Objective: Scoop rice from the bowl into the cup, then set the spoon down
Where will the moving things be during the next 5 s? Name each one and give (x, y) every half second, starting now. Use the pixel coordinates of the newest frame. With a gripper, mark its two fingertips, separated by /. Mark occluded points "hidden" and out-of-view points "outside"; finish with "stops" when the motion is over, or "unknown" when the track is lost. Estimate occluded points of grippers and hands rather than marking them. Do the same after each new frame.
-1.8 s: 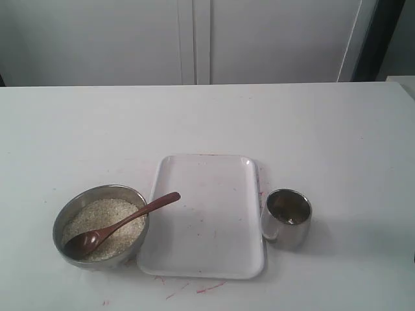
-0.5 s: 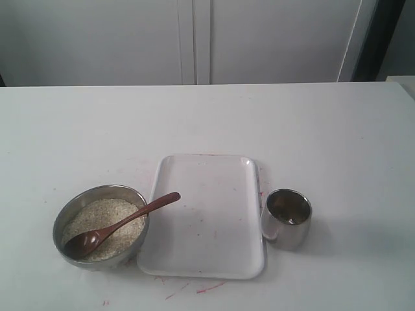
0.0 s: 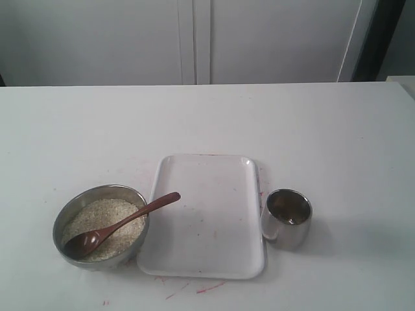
brown wooden spoon: (119, 225) (119, 225) (119, 225) (119, 225) (119, 225) (119, 225) (119, 225) (119, 225) (119, 225) (123, 219) (144, 187)
robot's right gripper: outside outside (377, 104)/(377, 104) (215, 130)/(215, 130) (159, 192)/(159, 192) (151, 194)/(151, 184) (154, 218)/(147, 186) (170, 222)/(160, 193) (169, 227)/(160, 201) (170, 222)/(166, 212) (180, 204)/(181, 193)

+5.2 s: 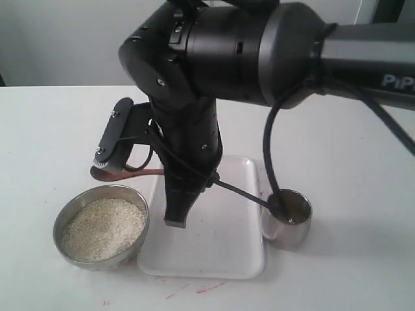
brown wooden spoon: (152, 174) hidden (144, 190) (148, 188) (154, 198) (154, 207) (153, 211) hidden hidden hidden (208, 161)
robot's right gripper: (197, 190)/(200, 178) (147, 175)/(149, 160) (181, 179)/(175, 168) (188, 178)/(183, 168) (195, 189)/(190, 179) (201, 197)/(196, 186) (180, 211)/(178, 199) (187, 226)/(190, 214) (178, 232)/(183, 220) (185, 196)/(191, 183) (261, 203)/(267, 189)

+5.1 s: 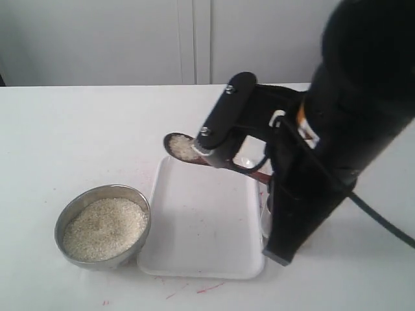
brown wooden spoon: (231, 166) (309, 187) (342, 205) (342, 205) (342, 205) (341, 204) (339, 200) (340, 201) (350, 195) (353, 193) (355, 191)
robot's right gripper: (286, 209)/(292, 195) (382, 241)/(388, 226) (410, 245)/outside (412, 233)/outside (406, 233)/(410, 219) (404, 203)/(405, 189) (403, 194)/(402, 180) (403, 180)/(400, 166) (411, 159)/(406, 146) (412, 149)/(406, 136) (412, 142)/(405, 130)

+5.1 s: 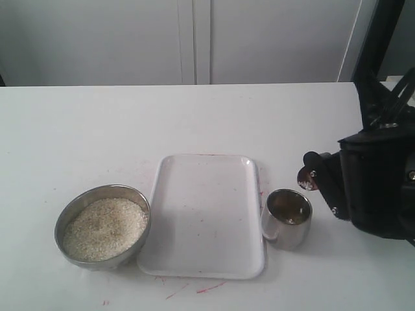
brown wooden spoon: (355, 190) (339, 178) (334, 163) (321, 161) (244, 131) (199, 145) (193, 192) (193, 209) (193, 214) stops
robot's right gripper: (411, 138)/(404, 125) (391, 131)/(383, 119) (394, 174)/(401, 162) (352, 204)/(366, 197) (250, 158)/(264, 156) (189, 186)/(201, 185) (199, 231)/(211, 231) (202, 245)/(214, 245) (203, 249)/(214, 248) (199, 244)/(210, 243) (195, 243)/(215, 240)

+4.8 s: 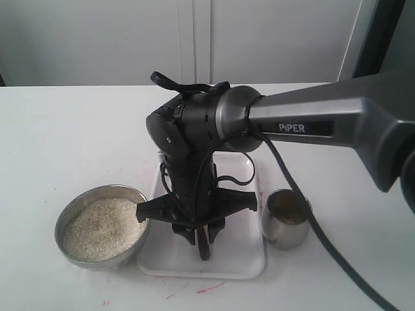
robot's right gripper: (195, 242)/(213, 240) (193, 235)/(213, 232) (206, 189)/(226, 180) (267, 184)/(268, 184) (367, 255)/(367, 255) (400, 266)/(400, 265) (388, 229)/(388, 228) (340, 118)/(340, 118) outside outside outside

